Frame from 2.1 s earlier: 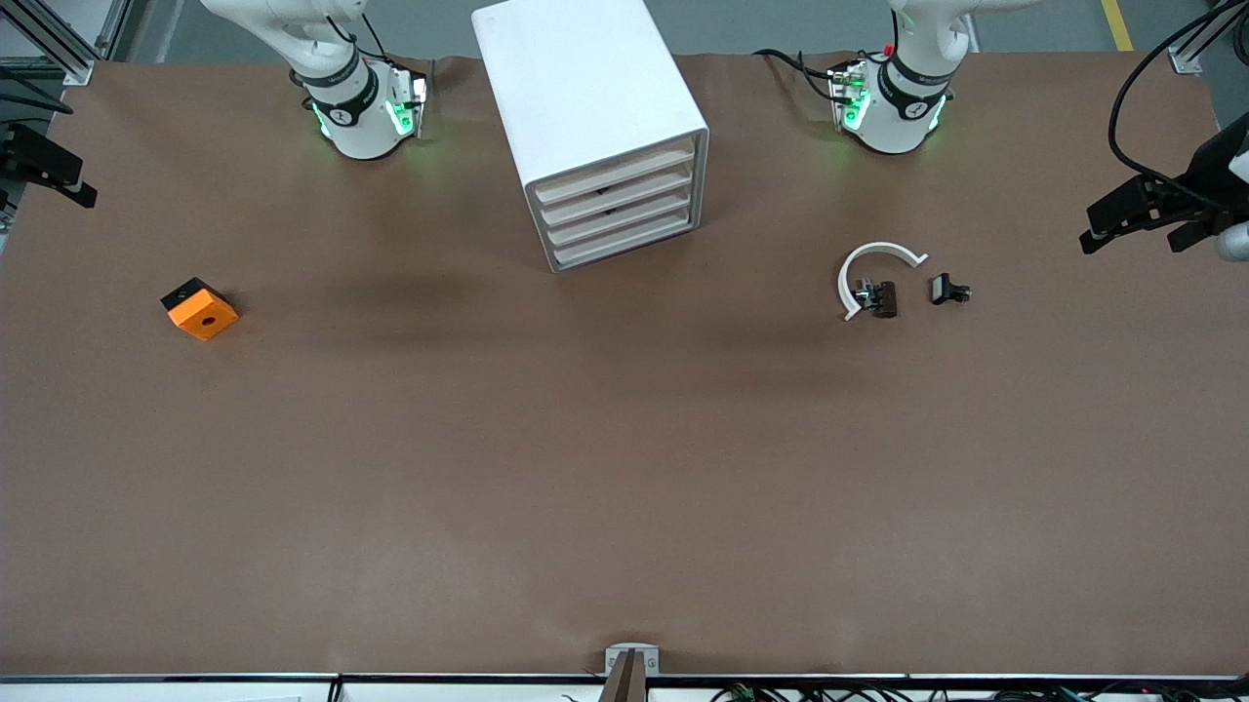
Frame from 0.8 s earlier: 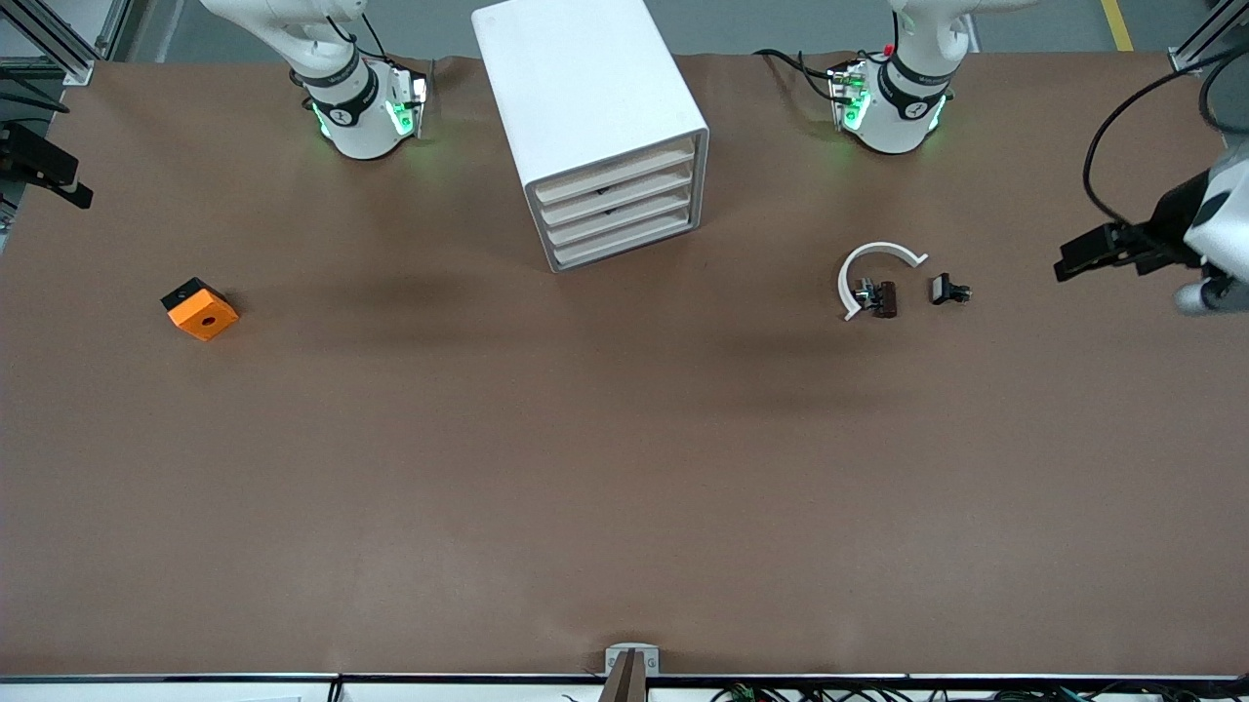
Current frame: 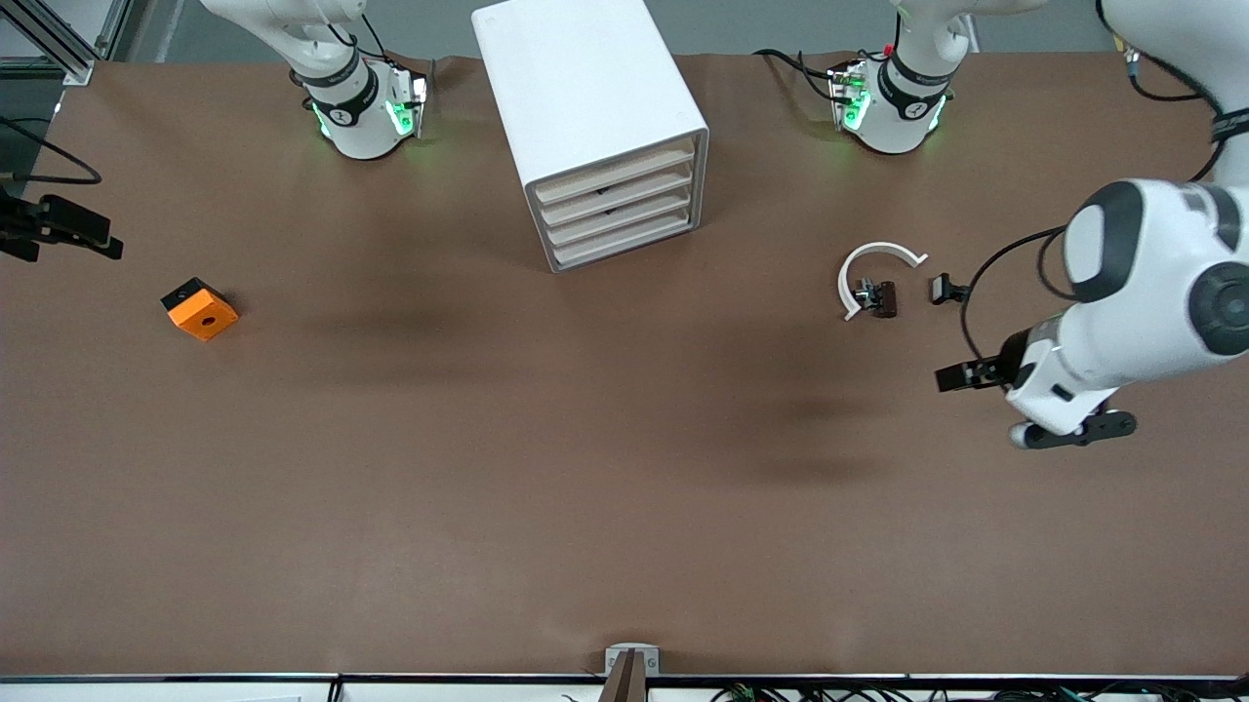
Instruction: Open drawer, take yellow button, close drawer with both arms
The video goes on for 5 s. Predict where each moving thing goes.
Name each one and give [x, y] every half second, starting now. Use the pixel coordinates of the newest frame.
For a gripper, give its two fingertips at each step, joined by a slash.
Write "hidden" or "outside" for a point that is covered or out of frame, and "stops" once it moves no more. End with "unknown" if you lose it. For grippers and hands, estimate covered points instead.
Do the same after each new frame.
robot's left gripper: [942, 384]/[1004, 375] [853, 399]/[908, 377] [781, 354]/[825, 316] [744, 327]/[768, 275] [734, 257]/[750, 211] [701, 216]/[711, 185] [679, 191]/[685, 171] [669, 171]/[674, 151] [667, 157]/[670, 147] [669, 154]/[670, 148] [678, 170]/[679, 165]
robot's right gripper: [39, 253]/[117, 251] [69, 290]/[141, 288] [55, 295]/[131, 295] [60, 297]/[134, 299] [70, 298]/[142, 300] [63, 296]/[133, 300] [69, 293]/[138, 303] [76, 292]/[142, 304] [81, 291]/[146, 306] [163, 288]/[224, 317] [290, 270]/[346, 309]

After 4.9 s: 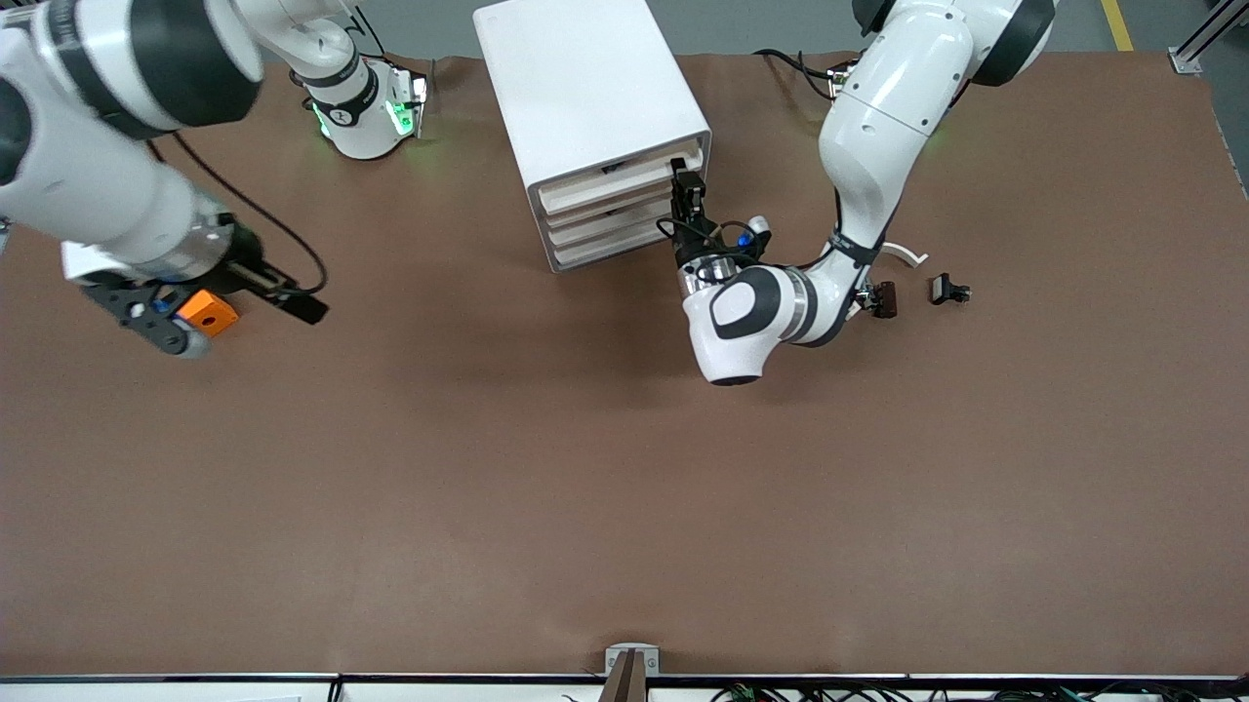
white cabinet drawer: [607, 138] [622, 179] [628, 197] stops
yellow button with black body: [621, 150] [636, 185] [642, 202] hidden hidden hidden hidden hidden hidden hidden hidden
robot's left gripper: [674, 165]/[676, 159] [693, 203]/[694, 196] [702, 223]/[705, 215] [703, 245]/[713, 215] [718, 283]/[742, 239] [763, 336]/[803, 291] [785, 388]/[830, 355] [819, 451]/[866, 426] [832, 473]/[880, 447] [826, 467]/[877, 443] [805, 449]/[857, 428]
robot's right gripper: [263, 274]/[319, 312] [397, 240]/[449, 282] [494, 208]/[539, 254] [551, 198]/[590, 245] [578, 197]/[618, 240] [611, 212]/[654, 249] [605, 187]/[651, 223] stops

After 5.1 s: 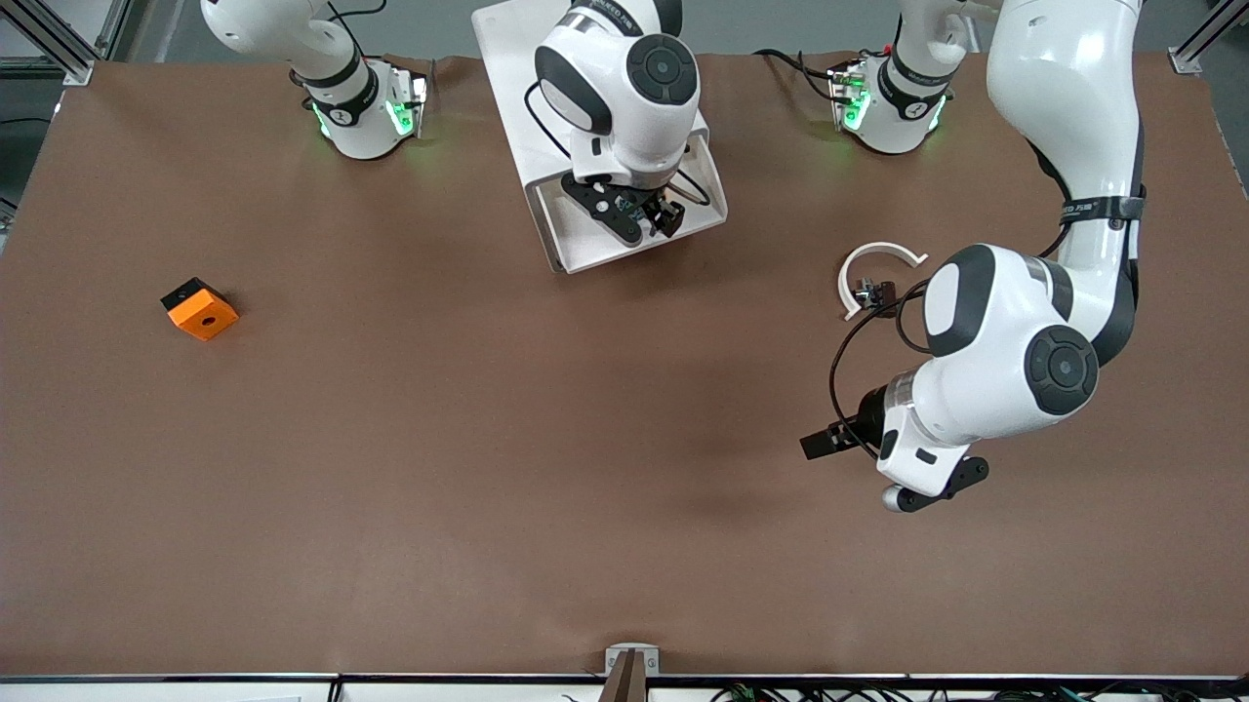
white cabinet drawer: [628, 197] [628, 197] [628, 197] [628, 197] [628, 197] [628, 195] [624, 186] [619, 171] [612, 151] [606, 136] [603, 128]
yellow button with black body: hidden hidden hidden [478, 317] [311, 410] [248, 443] [254, 447] [259, 449] stops
robot's left gripper: [806, 447]/[859, 426] [797, 442]/[852, 424] [790, 432]/[845, 415] [755, 397]/[811, 382] [692, 350]/[749, 335] [644, 304]/[699, 290] [614, 268]/[668, 253] [595, 237]/[647, 220] [581, 217]/[630, 196] [580, 215]/[626, 188] [584, 211]/[629, 183]
robot's right gripper: [610, 196]/[652, 229] [624, 204]/[643, 220] [618, 220]/[639, 237] [446, 332]/[473, 345] [289, 427]/[316, 436] [214, 454]/[240, 459] [219, 461]/[243, 465] [242, 459]/[265, 461] [240, 459]/[268, 460] [216, 456]/[271, 458] [156, 399]/[218, 403]

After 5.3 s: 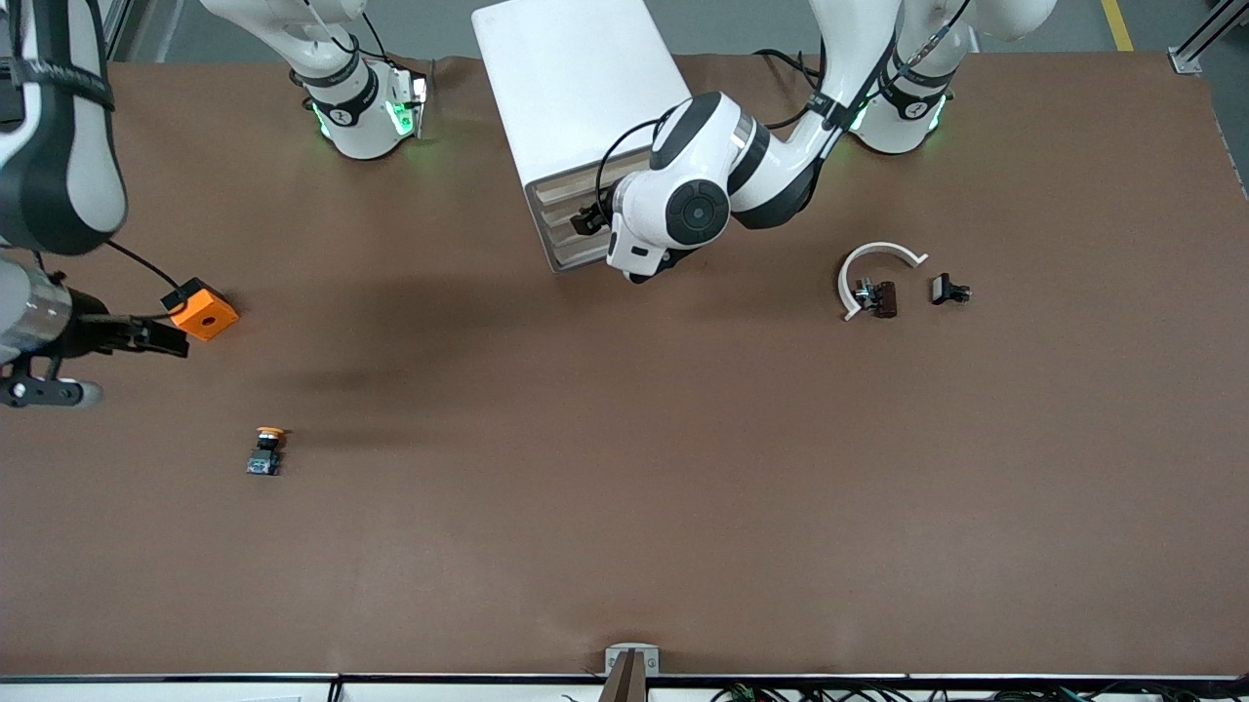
robot's left gripper: [585, 214]/[631, 187] [620, 281]/[668, 255] [716, 355]/[770, 335] [911, 349]/[976, 344] [1068, 256]/[1139, 259] [1096, 226]/[1172, 229] [1131, 270]/[1215, 274] [1107, 300]/[1193, 305] [1115, 289]/[1201, 294] [1086, 279]/[1172, 282] [1089, 279]/[1174, 282]
robot's right gripper: [112, 347]/[181, 351] [72, 311]/[147, 315] [51, 310]/[129, 314] [34, 288]/[115, 293] [10, 250]/[94, 255] outside/[72, 224] [10, 202]/[90, 208] [19, 200]/[99, 204] [30, 203]/[109, 205] stops

